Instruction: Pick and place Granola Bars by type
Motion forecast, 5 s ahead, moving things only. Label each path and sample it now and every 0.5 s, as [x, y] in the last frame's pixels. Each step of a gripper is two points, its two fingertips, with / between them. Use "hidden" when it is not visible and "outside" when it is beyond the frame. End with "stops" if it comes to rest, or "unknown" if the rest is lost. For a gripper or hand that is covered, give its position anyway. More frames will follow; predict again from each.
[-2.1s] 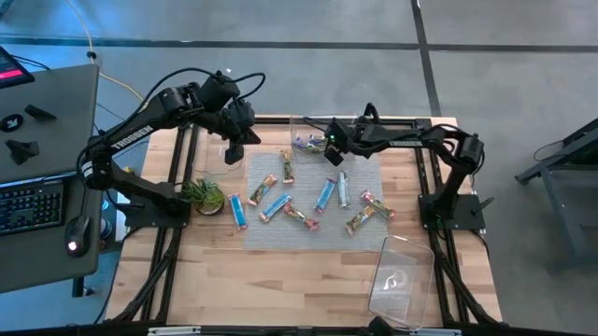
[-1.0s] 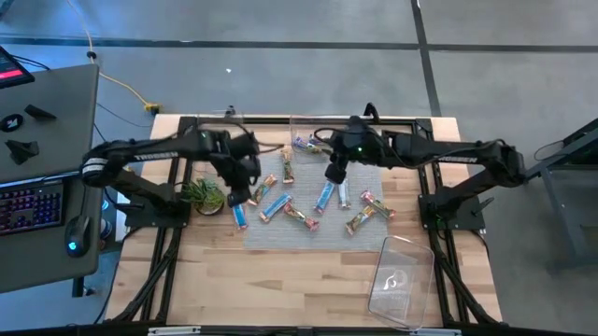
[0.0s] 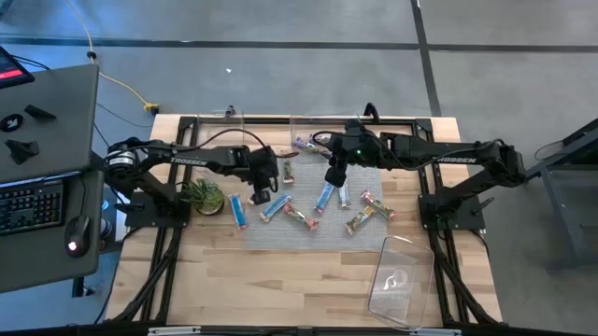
orange granola bar: [263, 189] [263, 189] [262, 189] [264, 190] [259, 180] [241, 157] [227, 139] [225, 142] stops
robot's left gripper: [270, 183]/[271, 184] [270, 181]/[271, 189] [261, 178]/[265, 187] [269, 185]/[273, 194] [279, 183]/[280, 186] [257, 148]/[259, 152] [223, 125]/[226, 128] [221, 130]/[224, 132] [225, 137]/[227, 140] [225, 133]/[231, 139] [262, 143]/[264, 152]

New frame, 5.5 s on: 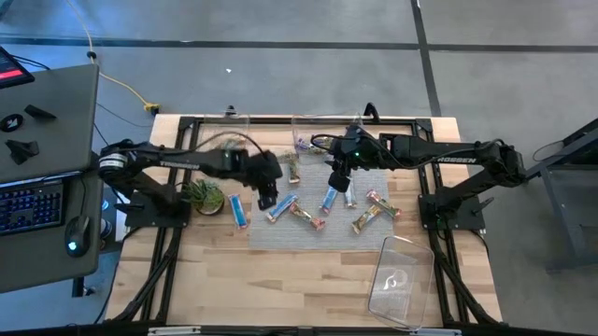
blue granola bar: [282, 207] hidden hidden hidden hidden [224, 143] [227, 150] [230, 153] stops
robot's left gripper: [276, 184]/[279, 193] [280, 199]/[284, 208] [280, 205]/[284, 213] [281, 212]/[283, 215] [243, 150]/[245, 152] [226, 139]/[228, 141] [222, 145]/[225, 147] [224, 146]/[228, 150] [239, 132]/[245, 138] [278, 155]/[280, 164] [285, 165]/[292, 170]

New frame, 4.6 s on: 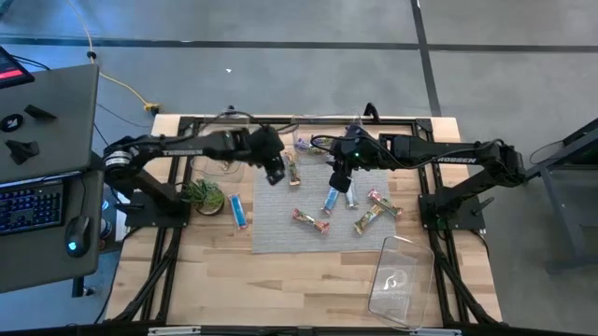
green and brown granola bar: [292, 169] hidden hidden hidden hidden hidden hidden hidden [278, 163] [245, 146] [220, 133]
robot's left gripper: [278, 156]/[282, 164] [288, 166]/[295, 171] [289, 165]/[297, 170] [285, 175]/[289, 182] [271, 181]/[276, 189] [274, 179]/[280, 186] [274, 185]/[281, 191] [279, 189]/[282, 193] [274, 176]/[276, 178] [218, 132]/[220, 134] [219, 146]/[222, 146]

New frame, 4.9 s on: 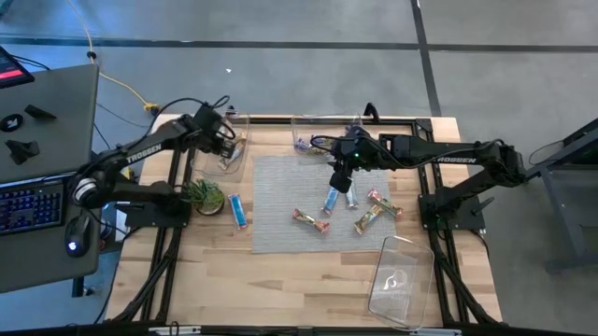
robot's left gripper: [220, 145]/[222, 146] [216, 145]/[218, 146] [216, 150]/[218, 151] [220, 143]/[226, 147] [237, 118]/[242, 122] [239, 129]/[244, 133] stops
robot's right gripper: [328, 163]/[331, 156] [328, 163]/[331, 156] [328, 163]/[331, 156] [328, 163]/[331, 156] [334, 161]/[338, 155] [348, 183]/[353, 177] [347, 190]/[353, 186] [351, 191]/[358, 188] [343, 194]/[354, 190] [346, 194]/[359, 190] [351, 193]/[358, 191]

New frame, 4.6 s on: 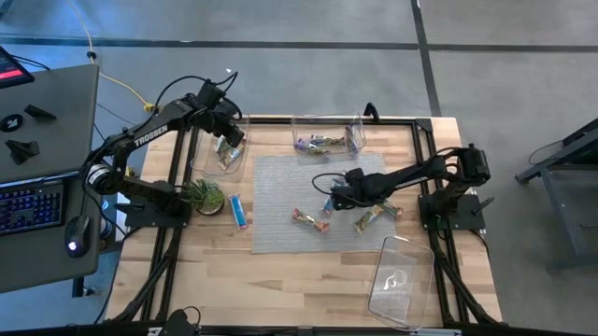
silver and blue granola bar: [345, 193] [342, 193] [338, 192] [323, 184] [289, 163] [254, 143] [230, 133] [228, 134] [225, 136] stops
robot's left gripper: [237, 132]/[242, 136] [237, 132]/[242, 136] [237, 132]/[242, 136] [237, 131]/[242, 135] [238, 125]/[243, 129] [231, 80]/[237, 85] [229, 79]/[235, 85] [229, 81]/[236, 86] [229, 83]/[235, 88] stops
robot's right gripper: [348, 193]/[360, 189] [351, 194]/[357, 192] [346, 199]/[350, 197] [322, 192]/[325, 190] [288, 174]/[290, 171] [255, 154]/[258, 151] [228, 143]/[231, 140] [233, 139]/[236, 136] [230, 147]/[232, 144] stops

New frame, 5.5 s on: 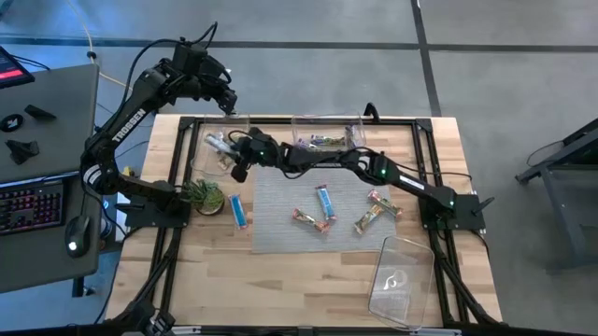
silver and blue granola bar: [219, 145] [220, 173] stops
robot's right gripper: [226, 153]/[228, 149] [223, 154]/[227, 146] [263, 157]/[266, 150] [326, 192]/[327, 184] [359, 223]/[357, 215] [364, 219]/[361, 213] [360, 222]/[357, 215] [358, 223]/[355, 216] [364, 223]/[361, 216] [363, 224]/[360, 217] [370, 229]/[368, 222]

